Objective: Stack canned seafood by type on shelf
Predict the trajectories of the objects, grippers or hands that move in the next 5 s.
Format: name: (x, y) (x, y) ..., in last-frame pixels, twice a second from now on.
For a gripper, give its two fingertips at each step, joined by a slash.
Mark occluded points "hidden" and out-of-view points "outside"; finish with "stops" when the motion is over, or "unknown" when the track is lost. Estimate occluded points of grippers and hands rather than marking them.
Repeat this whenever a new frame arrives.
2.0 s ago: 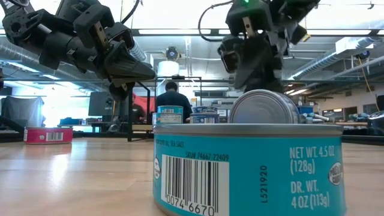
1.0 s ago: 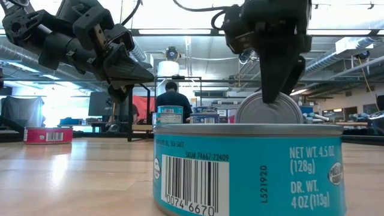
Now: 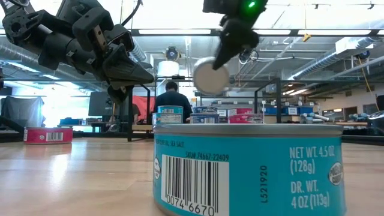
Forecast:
dark blue seafood can: (211, 76) (207, 90) (204, 100) (203, 104) (202, 108) (202, 108) (206, 109) stops
pink seafood can: (48, 136) (48, 136) (48, 136) (48, 136) (48, 136) (48, 136) (48, 136) (48, 136) (48, 136) (49, 136) (74, 136)
robot's left gripper: (152, 79)/(152, 79) (152, 81)/(152, 81) (152, 81)/(152, 81) (152, 81)/(152, 81) (152, 81)/(152, 81) (151, 83)/(151, 82) (151, 84)/(151, 84) (135, 82)/(135, 82) (86, 99)/(86, 99) (60, 130)/(60, 130) (84, 131)/(84, 131)
robot's right gripper: (217, 68)/(217, 65) (205, 85)/(203, 80) (210, 99)/(208, 94) (209, 103)/(204, 94) (202, 93)/(201, 88) (200, 102)/(201, 102) (207, 105)/(207, 105) (190, 67)/(190, 68) (190, 38)/(190, 38) (196, 28)/(196, 28) (218, 15)/(218, 15)

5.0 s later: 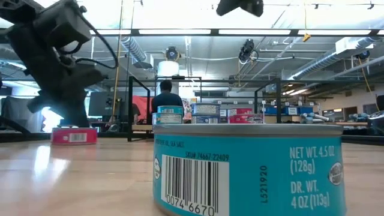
pink seafood can: (74, 136) (110, 137) hidden hidden hidden hidden hidden (230, 125) (227, 121) (224, 121) (221, 121)
robot's left gripper: (84, 131)/(84, 131) (118, 135)/(118, 135) (197, 133)/(197, 133) (253, 80)/(253, 80) (230, 89)/(230, 89) (220, 125)/(220, 125) (233, 127)/(233, 127) (230, 133)/(230, 133) stops
robot's right gripper: (218, 15)/(218, 15) outside outside outside outside (280, 116)/(280, 116) (261, 140)/(261, 140) (244, 103)/(244, 103) (239, 101)/(239, 102) (231, 96)/(231, 96) (230, 81)/(232, 87)

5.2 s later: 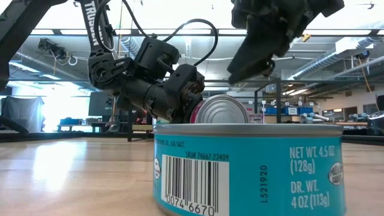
pink seafood can: (220, 121) (220, 121) (224, 104) (229, 83) (244, 84) (244, 98) (246, 103) (247, 104) (248, 107) stops
robot's left gripper: (230, 130)/(230, 130) (230, 130)/(230, 130) (230, 130)/(230, 130) (218, 103)/(218, 103) (204, 95)/(204, 95) (204, 95)/(204, 95) (204, 95)/(204, 95) (204, 95)/(204, 95) (204, 95)/(204, 95) (204, 95)/(204, 95) (204, 69)/(204, 69)
robot's right gripper: (230, 71)/(230, 83) (234, 95)/(229, 102) (227, 110)/(224, 113) (234, 74)/(233, 75) (247, 81)/(246, 74) (247, 97)/(246, 90) (250, 104)/(248, 96) (251, 109)/(247, 96) (252, 108)/(248, 96) (246, 99)/(243, 89) (236, 58)/(236, 58)

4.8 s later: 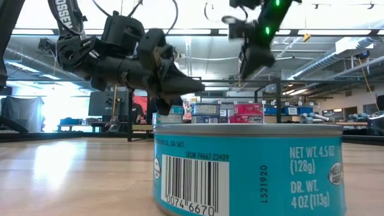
teal seafood can: (249, 174) (249, 174) (249, 174) (247, 173) (241, 168) (236, 161) (236, 147) (203, 142) (172, 140) (168, 140) (167, 140)
robot's left gripper: (204, 88)/(204, 88) (188, 57)/(188, 57) (160, 24)/(160, 24) outside (234, 73)/(234, 73) (213, 135)/(213, 135) (217, 140)/(217, 140) (201, 139)/(201, 139) (152, 105)/(152, 105) (127, 119)/(127, 119) (135, 134)/(135, 134)
robot's right gripper: (243, 82)/(242, 75) (233, 18)/(233, 19) outside outside outside outside outside (294, 3)/(294, 4) (231, 34)/(232, 34) (207, 99)/(207, 99) (193, 140)/(193, 140)

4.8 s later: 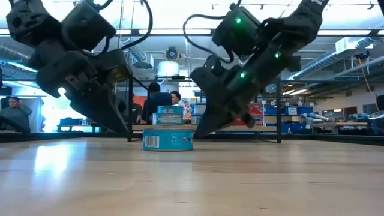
teal seafood can: (168, 140) (166, 140) (169, 130) (171, 123) stops
robot's left gripper: (125, 135)/(125, 135) (144, 144)/(144, 144) (170, 109)/(170, 109) (169, 100)/(169, 100) (171, 98)/(171, 98) (168, 86)/(168, 86) (135, 66)/(132, 64) (155, 48)/(141, 38) (184, 76)/(165, 69) (182, 101)/(162, 98) (176, 113)/(155, 113)
robot's right gripper: (197, 133)/(197, 133) (188, 146)/(189, 146) (188, 147)/(188, 147) (187, 147)/(187, 148) (187, 148)/(187, 149) (188, 149)/(188, 149) (190, 148)/(190, 148) (218, 115)/(219, 115) (266, 47)/(266, 47) (283, 49)/(283, 49) (285, 51)/(285, 52)

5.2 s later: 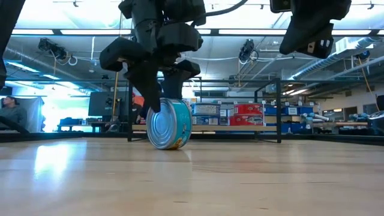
teal seafood can: (169, 124) (172, 113) (170, 97) (166, 101) (166, 104) (166, 107) stops
robot's left gripper: (176, 112)/(157, 112) (175, 103)/(167, 105) (171, 86)/(172, 92) (166, 94)/(166, 100) (165, 101)/(165, 110) (161, 101)/(160, 110) (164, 95)/(164, 103) (170, 73)/(174, 72) (171, 28)/(171, 28) (167, 30)/(167, 30) (152, 51)/(152, 51)
robot's right gripper: (285, 52)/(285, 52) (285, 52)/(285, 53) (286, 52)/(286, 53) (287, 52)/(287, 52) (287, 52)/(287, 52) (287, 52)/(287, 52) (287, 52)/(287, 52) (267, 49)/(267, 50) (249, 21)/(249, 22) (267, 36)/(266, 36) (287, 65)/(287, 65)

